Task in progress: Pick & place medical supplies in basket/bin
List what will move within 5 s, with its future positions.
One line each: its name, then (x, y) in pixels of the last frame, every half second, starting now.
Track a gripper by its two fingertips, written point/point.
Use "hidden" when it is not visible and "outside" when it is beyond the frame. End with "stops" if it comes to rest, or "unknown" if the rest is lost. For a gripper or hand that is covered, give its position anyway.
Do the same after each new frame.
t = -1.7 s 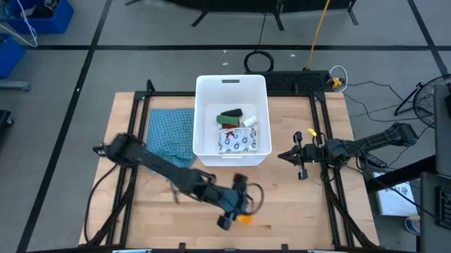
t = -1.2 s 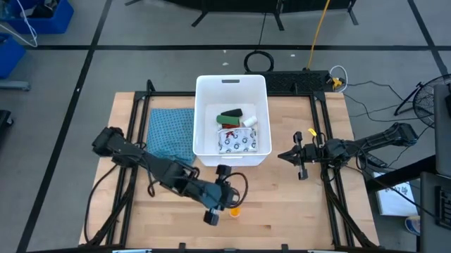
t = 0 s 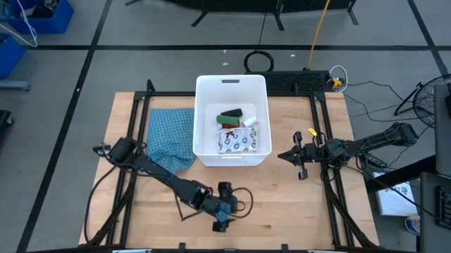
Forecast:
robot's left gripper: (238, 201)/(235, 221) (239, 202)/(235, 222) (238, 207)/(236, 217) (241, 208)/(237, 219) (237, 199)/(236, 208) (236, 202)/(232, 223) (239, 202)/(236, 222) (241, 202)/(237, 222) (243, 201)/(240, 220) (241, 202)/(239, 215) (243, 204)/(240, 215)

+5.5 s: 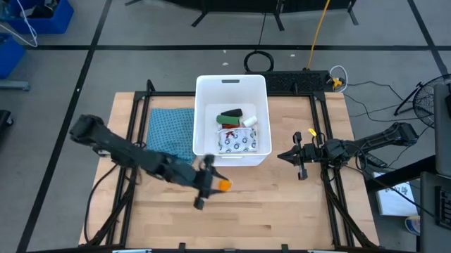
orange pill bottle: (222, 185) (197, 148) (187, 123) (199, 116) (211, 108) (225, 107) (237, 113) hidden hidden hidden (230, 124)
green bandage roll: (228, 120) (228, 120) (227, 120) (226, 121) (225, 121) (224, 121) (222, 121) (219, 123) stops
small red bottle: (230, 125) (230, 125) (230, 125) (229, 126) (228, 126) (226, 126) (223, 127) (216, 130) (210, 133) stops
robot's left gripper: (230, 182)/(227, 192) (196, 143)/(196, 154) (188, 106)/(190, 117) (217, 104)/(218, 112) (217, 115)/(218, 123) (230, 92)/(231, 101) (235, 115)/(235, 122) (236, 117)/(236, 124) (239, 112)/(236, 124) (211, 128)/(211, 128) (181, 136)/(181, 136)
robot's right gripper: (277, 157)/(277, 157) (277, 157)/(277, 157) (279, 154)/(279, 154) (283, 143)/(283, 143) (285, 140)/(285, 140) (286, 139)/(286, 139) (286, 140)/(286, 140) (286, 140)/(286, 140) (285, 140)/(285, 140) (279, 141)/(279, 141) (282, 139)/(282, 139)

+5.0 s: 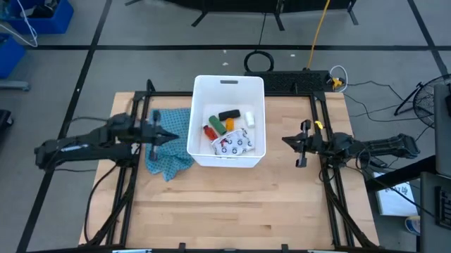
robot's left gripper: (181, 136)/(181, 136) (174, 144)/(174, 144) (178, 145)/(178, 145) (179, 142)/(179, 143) stops
robot's right gripper: (282, 139)/(282, 139) (286, 142)/(286, 142) (287, 142)/(287, 142) (292, 139)/(292, 139) stops

